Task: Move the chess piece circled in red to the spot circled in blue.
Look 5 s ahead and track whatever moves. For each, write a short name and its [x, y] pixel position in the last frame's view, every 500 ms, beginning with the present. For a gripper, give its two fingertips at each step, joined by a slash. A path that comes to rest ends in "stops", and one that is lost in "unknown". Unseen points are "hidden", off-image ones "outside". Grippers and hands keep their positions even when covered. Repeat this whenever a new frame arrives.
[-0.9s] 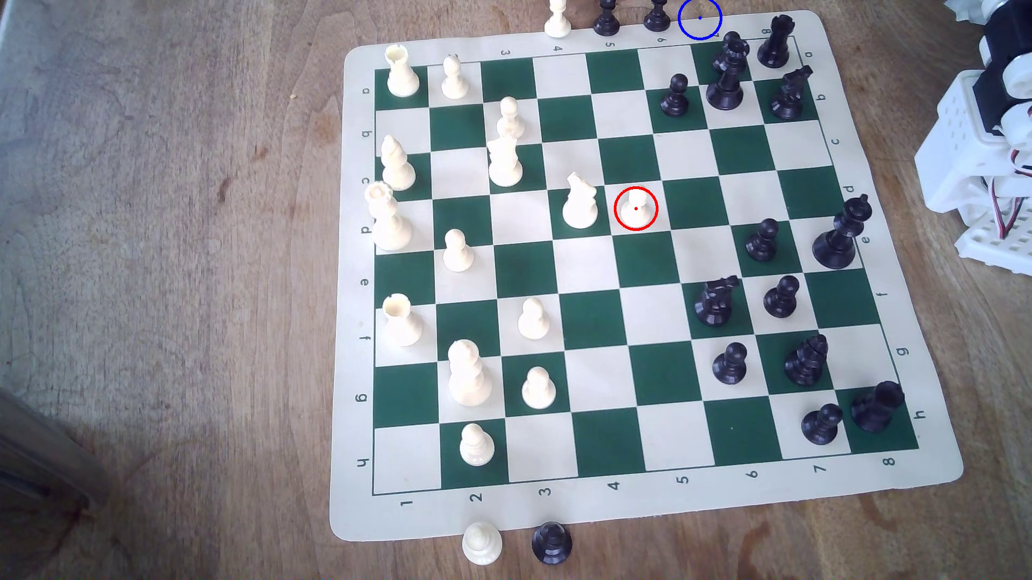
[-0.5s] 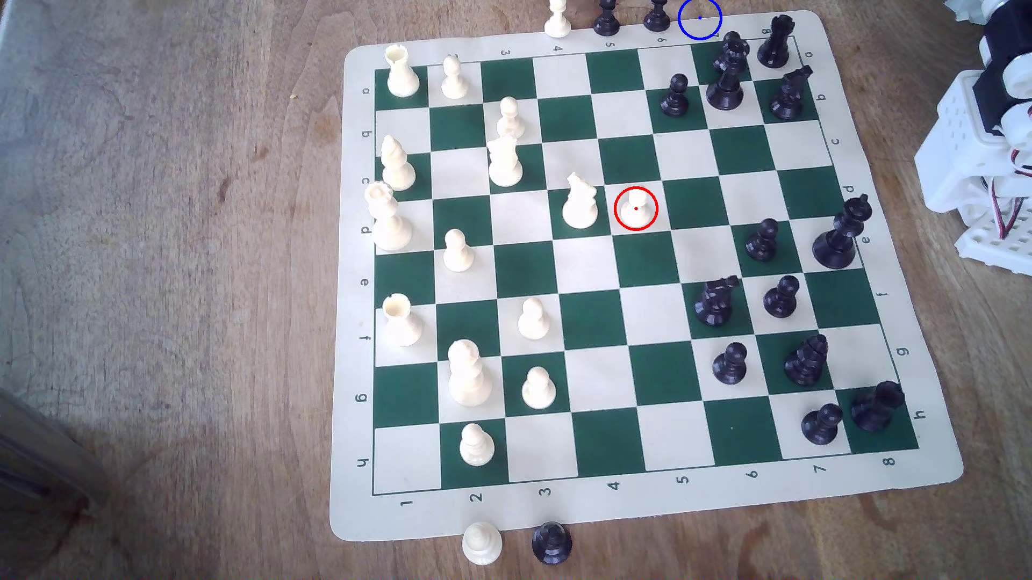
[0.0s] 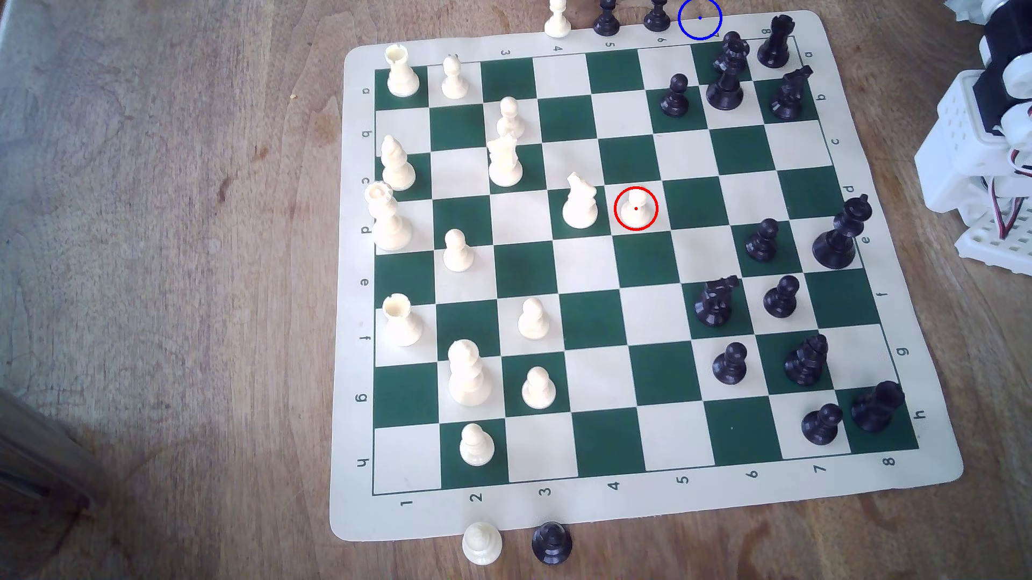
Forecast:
white pawn: [637, 206] [637, 206] [637, 206] [637, 206] [637, 206] [637, 206] [637, 206] [642, 174] [649, 135] [655, 95] hidden
gripper: outside outside [724, 108]/[726, 116] [678, 166]/[681, 183] [644, 182]/[646, 206] [626, 179]/[626, 202] [612, 176]/[613, 199] [621, 186]/[622, 208] [629, 194]/[630, 203] [645, 103]/[646, 112] outside

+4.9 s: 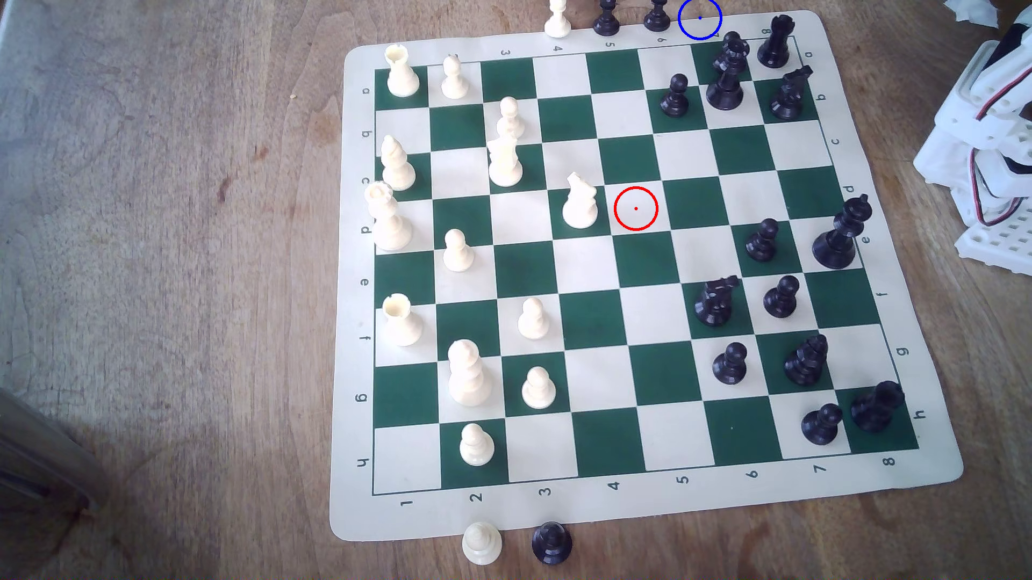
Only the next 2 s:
gripper: outside outside outside outside/[697, 10] outside/[687, 12]

